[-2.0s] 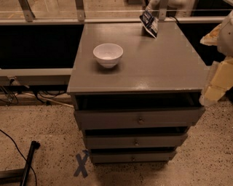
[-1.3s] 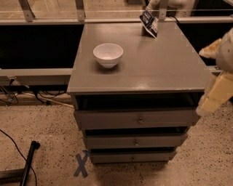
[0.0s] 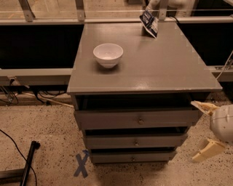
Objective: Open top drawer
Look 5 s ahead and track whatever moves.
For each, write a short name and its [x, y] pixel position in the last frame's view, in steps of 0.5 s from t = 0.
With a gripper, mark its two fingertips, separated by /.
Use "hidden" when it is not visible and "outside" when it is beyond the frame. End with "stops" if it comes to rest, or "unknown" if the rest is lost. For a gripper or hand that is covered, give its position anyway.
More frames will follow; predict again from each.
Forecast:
gray wooden drawer: [139, 111] [139, 111] [139, 111] [139, 111] [139, 111] [139, 111] [139, 111] [140, 111] [140, 112] [140, 115] [141, 118]
robot gripper: [192, 103]/[190, 160] [182, 107]/[186, 162] [179, 109]/[186, 163] [175, 108]/[184, 159] [170, 105]/[180, 152] [164, 103]/[174, 145] [160, 102]/[169, 139] [161, 105]/[167, 134] [163, 107]/[167, 132] [166, 116]/[168, 133] [170, 130]/[174, 143]

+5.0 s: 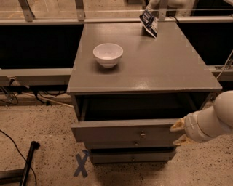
gray wooden drawer: [141, 118] [141, 118] [141, 118] [141, 118] [141, 118] [142, 120] [143, 124] [144, 129] stops
robot gripper: [170, 130]/[174, 143] [167, 120]/[175, 150] [163, 110]/[177, 157] [161, 108]/[172, 154] [160, 114]/[167, 150] [161, 119]/[165, 146] [162, 127]/[165, 141] [167, 136]/[170, 148] [169, 134]/[172, 142] [170, 132]/[172, 136] [167, 129]/[168, 133]

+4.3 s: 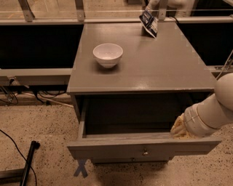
gray wooden drawer: [144, 127] [144, 127] [144, 127] [144, 127] [144, 128] [145, 130] [145, 132] [145, 133] stops
robot gripper: [171, 133]/[173, 137] [168, 130]/[170, 134] [165, 127]/[166, 131] [162, 126]/[164, 130] [162, 132]/[163, 135] [162, 137]/[163, 140] [163, 139]/[165, 142] [166, 142]/[168, 146] [166, 143]/[169, 148] [164, 139]/[167, 144] [167, 132]/[169, 137]

